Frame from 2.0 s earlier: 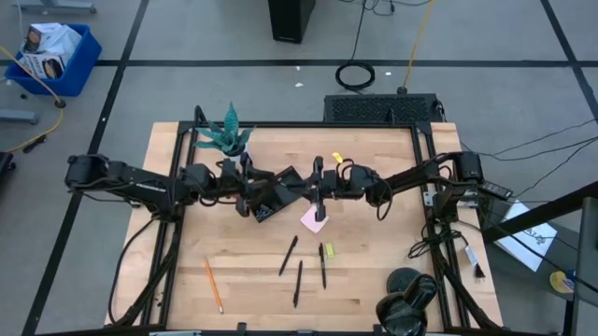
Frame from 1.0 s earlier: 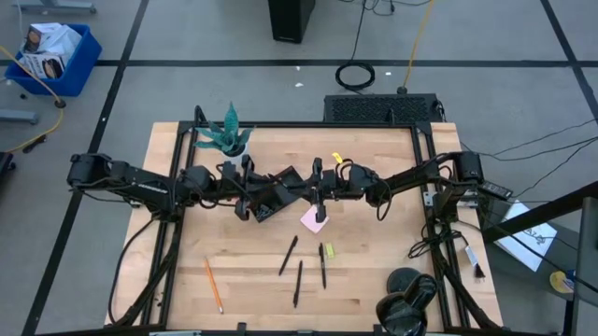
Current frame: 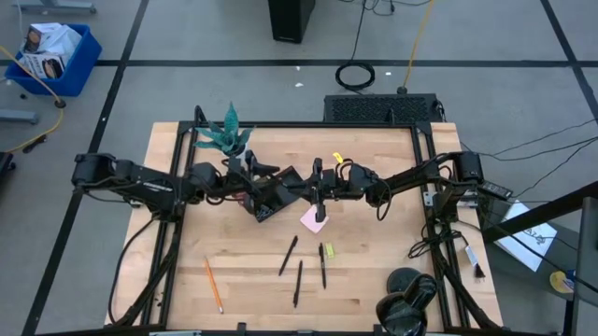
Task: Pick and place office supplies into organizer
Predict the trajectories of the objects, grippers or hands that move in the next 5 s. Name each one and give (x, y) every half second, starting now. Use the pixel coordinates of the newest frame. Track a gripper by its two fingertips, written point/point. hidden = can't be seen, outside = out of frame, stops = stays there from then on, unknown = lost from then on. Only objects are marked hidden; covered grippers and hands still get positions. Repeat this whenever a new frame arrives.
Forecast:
robot's left gripper: (281, 169)/(282, 180) (285, 175)/(285, 182) (286, 179)/(286, 180) (278, 176)/(278, 177) (269, 171)/(269, 172) (262, 173)/(263, 175) (257, 169)/(263, 175) (263, 172)/(270, 183) (264, 174)/(271, 185) stops
robot's right gripper: (288, 188)/(288, 187) (288, 188)/(288, 187) (288, 188)/(288, 186) (293, 189)/(294, 182) (295, 191)/(296, 183) (295, 192)/(296, 184) (295, 192)/(296, 184) (296, 203)/(295, 196) (301, 222)/(299, 214) (316, 223)/(312, 215) (330, 219)/(324, 213)

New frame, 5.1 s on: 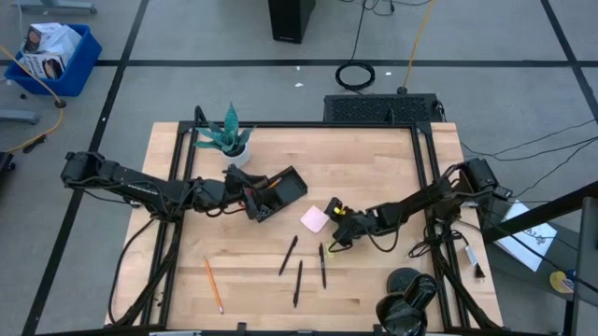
pink sticky note pad: (314, 219) (314, 219) (314, 219) (310, 216) (306, 204) (302, 202) (296, 198) (292, 189) (293, 188) (290, 189) (287, 190)
robot's right gripper: (330, 217)/(324, 212) (327, 222)/(322, 216) (327, 222)/(322, 218) (322, 219)/(321, 218) (316, 209)/(316, 209) (313, 205)/(313, 205) (307, 200)/(307, 200) (303, 193)/(303, 193) (302, 190)/(302, 190) (298, 189)/(298, 189) (298, 193)/(298, 193)

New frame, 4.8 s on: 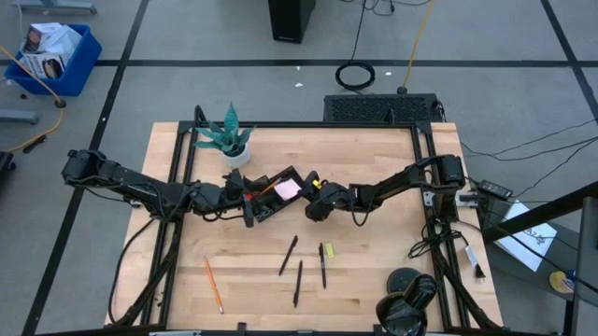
robot's left gripper: (269, 185)/(273, 196) (269, 184)/(273, 196) (270, 188)/(274, 199) (270, 188)/(274, 199) (270, 188)/(274, 199) (268, 191)/(272, 202) (267, 186)/(272, 197) (267, 186)/(272, 197) (270, 200)/(272, 213) (270, 201)/(272, 215) (271, 211)/(270, 226)
robot's right gripper: (297, 192)/(297, 192) (296, 193)/(296, 193) (298, 194)/(297, 193) (302, 186)/(301, 184) (295, 201)/(294, 197) (306, 252)/(304, 248) (317, 255)/(316, 251) (315, 239)/(316, 234) (315, 251)/(315, 246) (322, 241)/(323, 238) (318, 244)/(320, 241)

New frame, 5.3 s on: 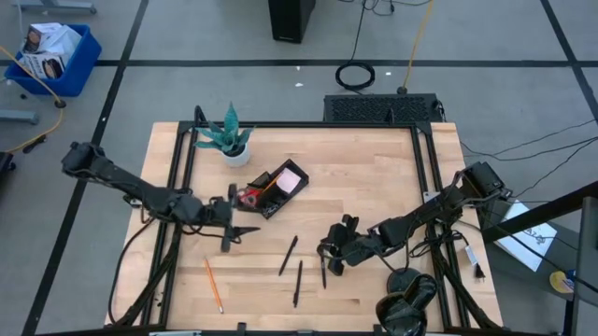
robot's left gripper: (262, 212)/(261, 228) (245, 202)/(245, 217) (239, 193)/(240, 208) stops
robot's right gripper: (319, 246)/(320, 242) (319, 245)/(320, 242) (317, 243)/(318, 240) (325, 236)/(327, 233) (330, 239)/(330, 239) (327, 238)/(332, 236) (323, 243)/(329, 239) (313, 246)/(319, 243) (316, 252)/(326, 248) (321, 248)/(340, 242) (324, 246)/(344, 241)

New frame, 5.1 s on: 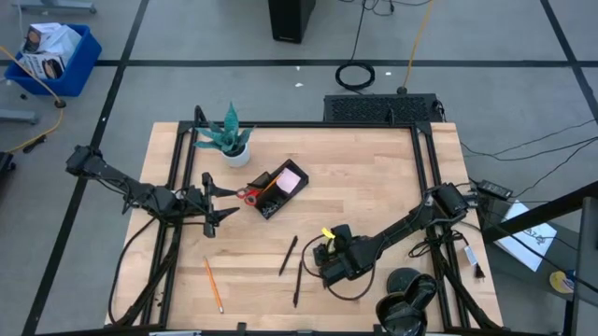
robot's right gripper: (324, 246)/(345, 241) (328, 248)/(347, 241) (331, 244)/(348, 241) (333, 244)/(345, 245) (329, 251)/(344, 256) (330, 248)/(344, 256) (333, 249)/(341, 254) (333, 250)/(337, 253) (331, 249)/(334, 252) (326, 246)/(329, 249) (310, 235)/(314, 238)

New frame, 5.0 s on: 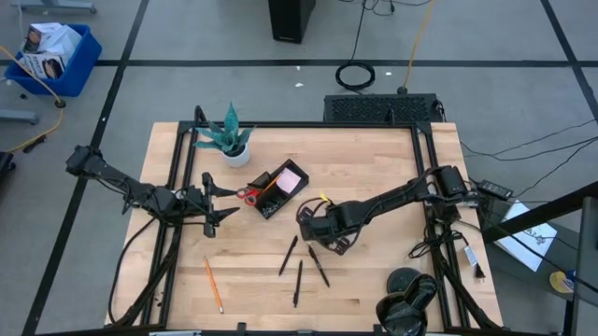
yellow-green eraser: hidden (295, 221) (287, 207) (280, 205) (276, 201) (275, 202) hidden (278, 203) stops
robot's right gripper: (310, 235)/(314, 238) (293, 217)/(295, 220) (287, 206)/(290, 209) (282, 200)/(284, 203) (277, 197)/(280, 199) (273, 195)/(277, 198) (271, 201)/(281, 208) (300, 232)/(312, 233) (311, 261)/(321, 258) (321, 276)/(332, 273) (310, 279)/(320, 274)

